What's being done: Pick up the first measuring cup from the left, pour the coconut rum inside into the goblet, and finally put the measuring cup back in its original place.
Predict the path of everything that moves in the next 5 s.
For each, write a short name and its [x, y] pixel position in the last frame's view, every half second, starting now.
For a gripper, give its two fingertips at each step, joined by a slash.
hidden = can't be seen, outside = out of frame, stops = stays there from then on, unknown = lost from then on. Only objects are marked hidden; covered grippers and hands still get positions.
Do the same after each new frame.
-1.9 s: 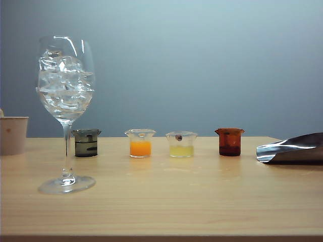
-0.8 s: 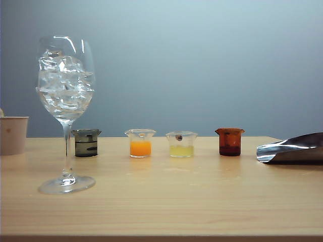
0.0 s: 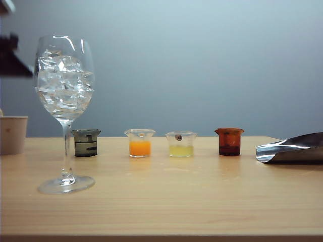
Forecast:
smoky gray glass measuring cup: [86, 143] [86, 143] [86, 143] [86, 143] [86, 143] [86, 143] [85, 142] [83, 136] [77, 113] [50, 70] [24, 47]
robot's left gripper: [32, 77]/[34, 77] [48, 123]/[49, 123] [71, 135]/[73, 135] [55, 149]/[86, 148] [74, 144]/[104, 143] [74, 145]/[105, 143] [75, 148]/[102, 145] [80, 147]/[97, 144] [73, 118]/[91, 118] [50, 91]/[69, 90] [24, 55]/[46, 54]

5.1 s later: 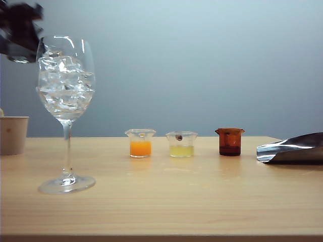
smoky gray glass measuring cup: [21, 44] [7, 26] [2, 19] [6, 20] [16, 25] [28, 29] [36, 25] [38, 24] [41, 18] [43, 14] [44, 12]
robot's left gripper: [19, 52]/[42, 50] outside/[6, 20] outside/[16, 27] [5, 28]/[24, 29] [13, 31]/[30, 34] [29, 36]/[43, 44] [39, 27]/[47, 41] [41, 25]/[46, 42] [47, 16]/[51, 34] [50, 14]/[51, 34] [54, 8]/[54, 31]

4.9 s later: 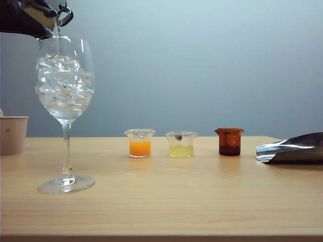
smoky gray glass measuring cup: [43, 13] [46, 11] [49, 10] [50, 11] [50, 8] [54, 7] [52, 8] [51, 5] [48, 2] [42, 28] [56, 77]
robot's left gripper: [51, 9]/[51, 32] [56, 5]/[55, 29] [58, 5]/[56, 30] [60, 7]/[55, 33] [61, 2]/[56, 29] outside/[58, 27] outside/[57, 28] outside/[56, 22] outside/[53, 23] [34, 22]/[52, 30] [53, 82]/[70, 84]

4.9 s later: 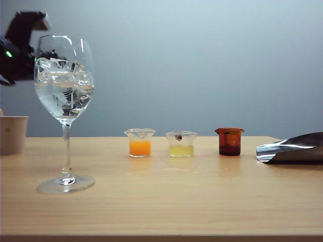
smoky gray glass measuring cup: [52, 68] [74, 111] [82, 133] [83, 142] stops
robot's left gripper: [50, 76]/[67, 78] [76, 114]/[92, 114] [80, 141]/[96, 141] [81, 147]/[97, 147] [76, 146]/[104, 143] [62, 143]/[91, 138] [51, 125]/[70, 117] [17, 26]/[19, 25] outside outside outside

